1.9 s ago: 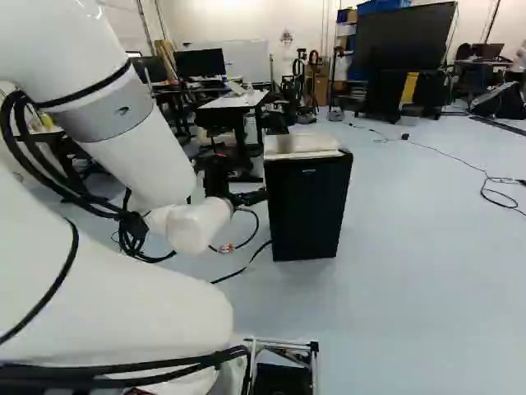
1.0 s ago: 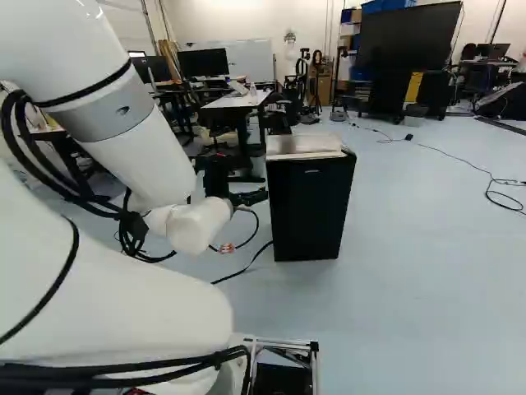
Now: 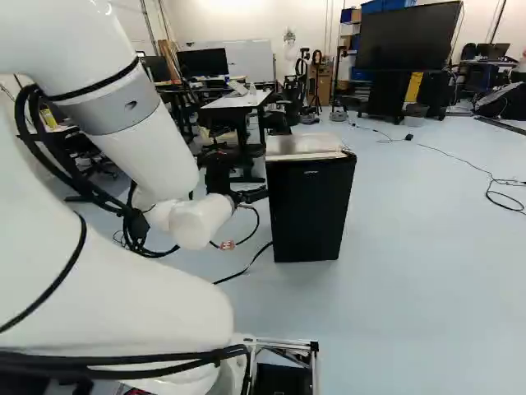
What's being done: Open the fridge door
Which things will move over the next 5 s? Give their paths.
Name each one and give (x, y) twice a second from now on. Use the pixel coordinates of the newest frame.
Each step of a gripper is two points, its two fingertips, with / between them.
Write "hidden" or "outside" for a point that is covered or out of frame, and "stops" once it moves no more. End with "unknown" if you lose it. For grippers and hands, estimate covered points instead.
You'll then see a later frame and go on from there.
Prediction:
robot's right gripper: (227, 187)/(263, 187) (229, 183)/(263, 183) (230, 177)/(263, 177) (231, 172)/(263, 173) (234, 169)/(264, 170) (237, 170)/(266, 173) (240, 166)/(268, 170) (244, 160)/(270, 167) (252, 163)/(276, 172) (262, 167)/(284, 179) (261, 169)/(282, 181)

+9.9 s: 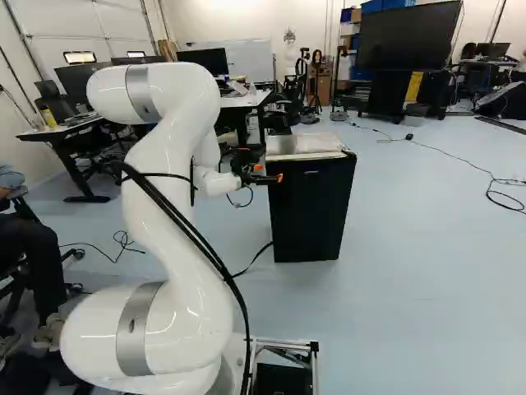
black mini fridge door: (309, 209) (309, 209) (309, 209) (310, 211) (312, 213) (313, 217) (314, 218) (315, 220) (317, 222) (321, 226) (326, 230)
robot's right gripper: (263, 168)/(283, 176) (265, 168)/(284, 177) (267, 169)/(286, 180) (270, 174)/(288, 185) (273, 183)/(290, 196) (266, 189)/(284, 202) (266, 191)/(284, 205) (274, 194)/(289, 210) (282, 199)/(294, 218) (294, 213)/(302, 236) (299, 218)/(304, 244)

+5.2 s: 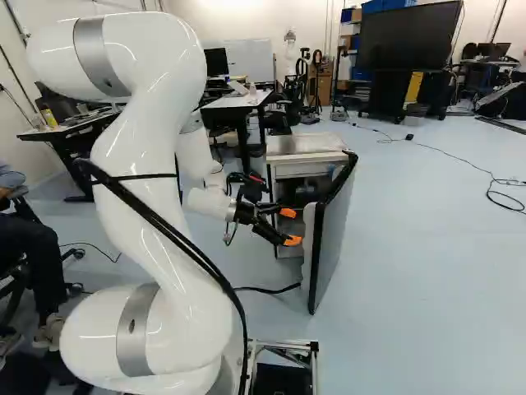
black mini fridge door: (328, 231) (329, 232) (329, 232) (329, 232) (329, 232) (335, 234) (344, 236) (353, 238) stops
robot's right gripper: (296, 217)/(302, 242) (290, 211)/(297, 235) (290, 204)/(296, 228) (301, 199)/(305, 223) (317, 200)/(319, 227) (334, 206)/(333, 234) (351, 208)/(348, 237) (368, 207)/(362, 237) (371, 208)/(365, 239) (355, 212)/(353, 242) (339, 212)/(342, 242)

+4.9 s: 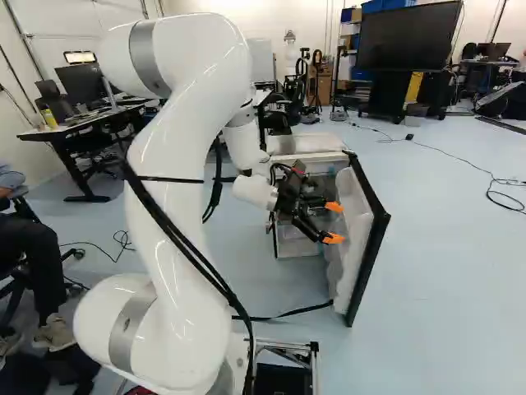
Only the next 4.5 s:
robot's right gripper: (342, 212)/(344, 242) (325, 213)/(332, 241) (322, 213)/(330, 240) (319, 209)/(330, 236) (314, 202)/(329, 226) (304, 192)/(325, 214) (287, 184)/(314, 201) (266, 180)/(297, 192) (249, 181)/(282, 188) (236, 184)/(271, 188)

